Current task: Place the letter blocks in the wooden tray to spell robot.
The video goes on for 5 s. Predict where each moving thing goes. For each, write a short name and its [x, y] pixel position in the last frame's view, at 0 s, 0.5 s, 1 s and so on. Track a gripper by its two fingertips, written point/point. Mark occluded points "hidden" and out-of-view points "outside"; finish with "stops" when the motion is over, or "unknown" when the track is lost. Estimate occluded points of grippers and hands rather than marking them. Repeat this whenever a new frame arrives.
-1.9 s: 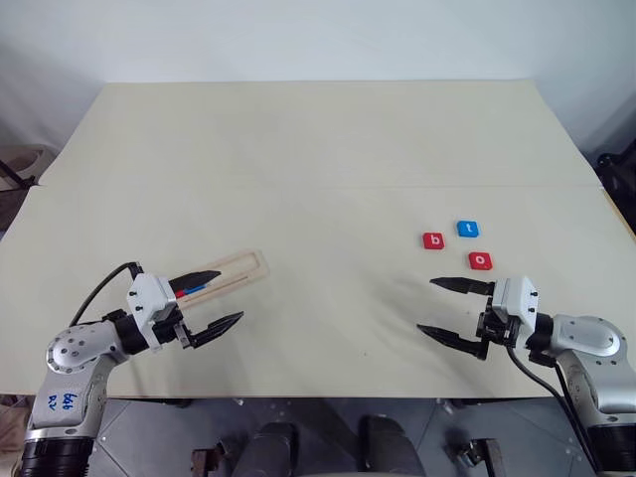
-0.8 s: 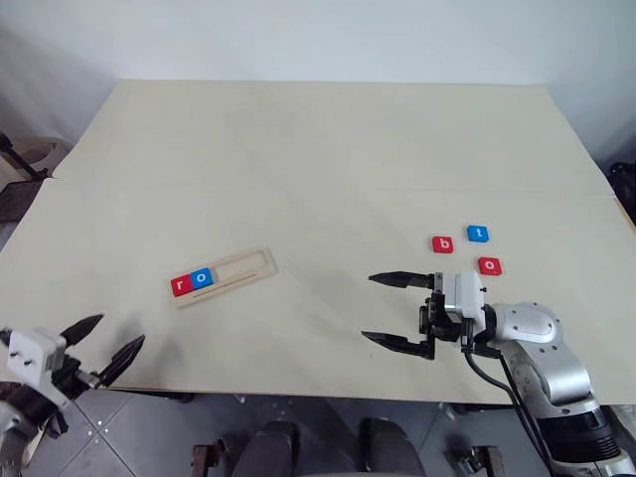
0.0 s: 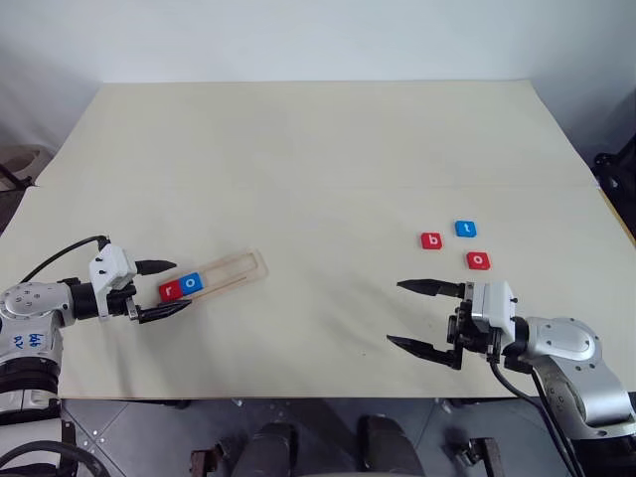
wooden tray: [213, 280] [214, 280] [257, 287] [301, 293] [346, 303] [355, 292] stops
red letter r block: [170, 291] [172, 294] [215, 292] [258, 290] [304, 296] [315, 286] [314, 281] stops
blue letter o block: [191, 283] [192, 285] [238, 287] [283, 288] [328, 298] [339, 287] [337, 283] stops
left gripper: [177, 264]/[193, 301] [182, 275]/[194, 314] [226, 275]/[232, 314] [269, 274]/[270, 314] [316, 281]/[313, 320] [326, 271]/[325, 309] [302, 249]/[304, 290] [267, 251]/[275, 295] [264, 254]/[274, 299] [268, 253]/[278, 299] [271, 253]/[281, 298]
right gripper: [396, 283]/[386, 336] [401, 283]/[391, 334] [417, 287]/[404, 336] [432, 290]/[417, 339] [461, 304]/[439, 350] [466, 306]/[441, 350] [491, 305]/[459, 345] [549, 310]/[504, 337] [563, 310]/[515, 334] [558, 306]/[511, 330] [553, 302]/[507, 327]

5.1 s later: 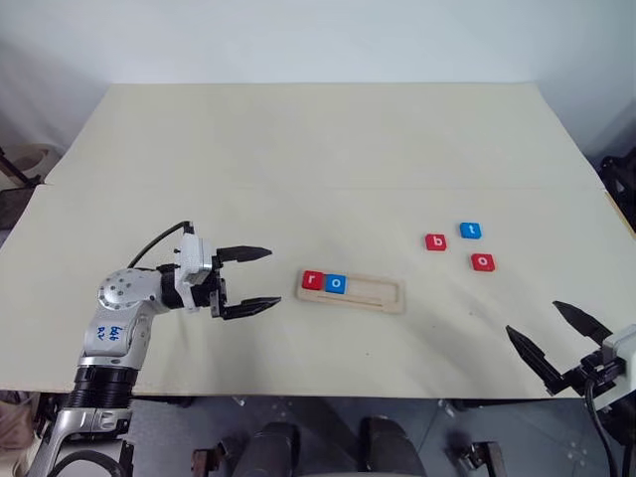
red letter b block: [435, 242] [434, 241] [435, 241] [435, 241] [435, 241] [434, 240] [432, 240] [433, 240] [432, 238] [435, 250] [436, 277]
right gripper: [553, 301]/[506, 326] [549, 276]/[502, 297] [535, 254]/[489, 272] [519, 244]/[471, 259] [507, 236]/[456, 250] [493, 238]/[446, 251] [479, 241]/[435, 251] [444, 241]/[408, 245] [442, 240]/[416, 240] [446, 251]/[423, 253] [448, 279]/[416, 280]

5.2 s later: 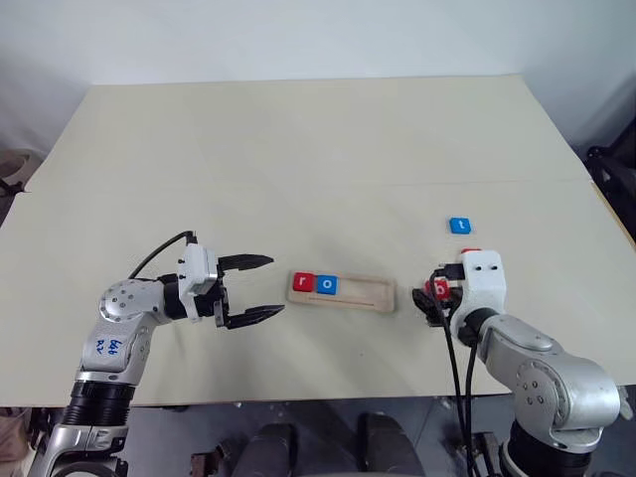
red letter b block: [436, 288] [439, 290] [441, 291] [443, 292] [445, 291] [418, 284] [369, 280] [353, 286] stops
left gripper: [274, 259]/[285, 306] [274, 258]/[284, 305] [275, 257]/[283, 304] [279, 260]/[286, 308] [286, 267]/[292, 318] stops
right gripper: [449, 290]/[413, 291] [473, 289]/[439, 302] [498, 290]/[471, 321] [487, 283]/[473, 324] [444, 275]/[442, 308] [414, 273]/[411, 294] [365, 269]/[362, 290] [347, 271]/[344, 300] [359, 274]/[357, 298] [363, 280]/[362, 290] [358, 280]/[358, 284]

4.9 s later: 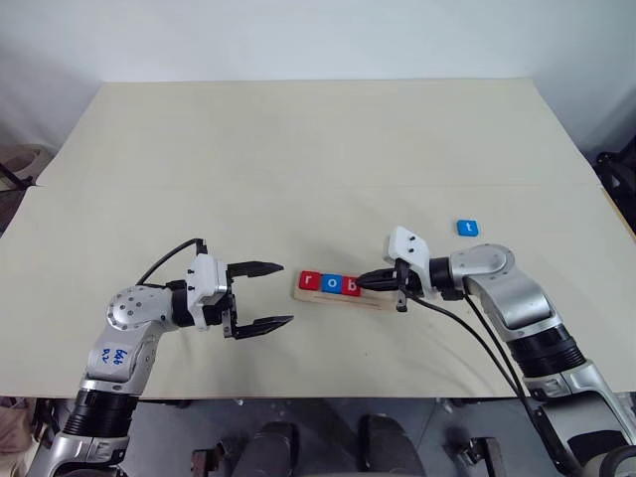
left gripper: [284, 267]/[294, 317] [283, 267]/[293, 317] [284, 267]/[294, 316] [285, 265]/[294, 315] [285, 261]/[294, 310] [284, 256]/[293, 303] [285, 258]/[294, 305] [287, 259]/[297, 307] [290, 260]/[300, 309] stops
right gripper: [356, 280]/[356, 284] [365, 279]/[366, 283] [354, 284]/[354, 288] [387, 278]/[382, 290] [470, 277]/[449, 301] [544, 299]/[502, 325] [519, 265]/[479, 280] [505, 244]/[467, 252] [509, 246]/[469, 254] [515, 253]/[474, 260] [507, 259]/[469, 264]

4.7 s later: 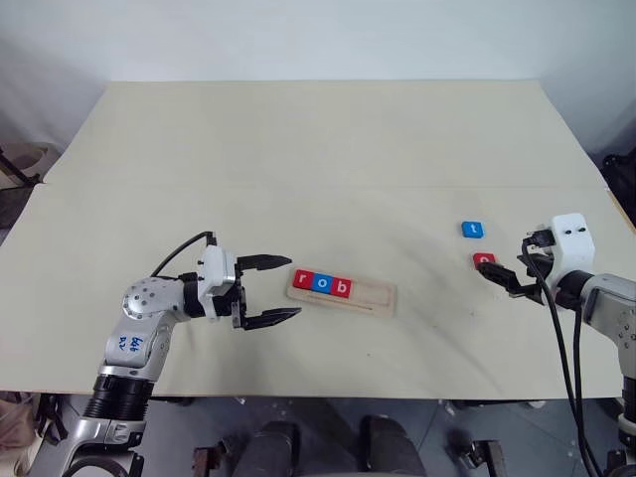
red letter o block: [484, 261] [483, 261] [481, 259] [456, 284] [447, 296] [446, 296] [447, 296] [445, 296] [403, 283] [366, 282] [363, 289]
right gripper: [517, 257]/[477, 265] [500, 259]/[463, 262] [492, 259]/[470, 261] [468, 283]/[437, 283] [479, 277]/[447, 295] [496, 277]/[478, 315] [468, 279]/[465, 322] [441, 282]/[443, 311] [398, 272]/[395, 294] [363, 272]/[356, 291] [359, 277]/[354, 298]

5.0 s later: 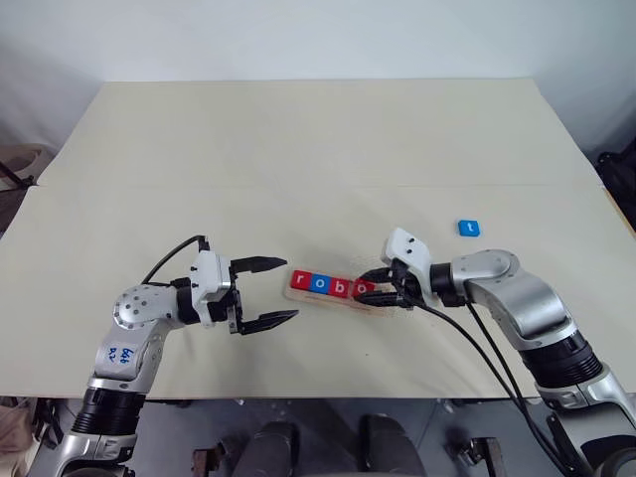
blue letter t block: [468, 228] [472, 230] [469, 229] [469, 229] [469, 229] [472, 230] [470, 229] [471, 229] [470, 229] [463, 242] [447, 274]
right gripper: [359, 277]/[354, 298] [366, 276]/[360, 308] [365, 324]/[364, 328] [372, 320]/[372, 324] [374, 312]/[374, 316] [461, 303]/[442, 317] [518, 283]/[480, 301] [503, 236]/[463, 242] [487, 225]/[456, 228] [475, 237]/[448, 238] [461, 269]/[434, 268]

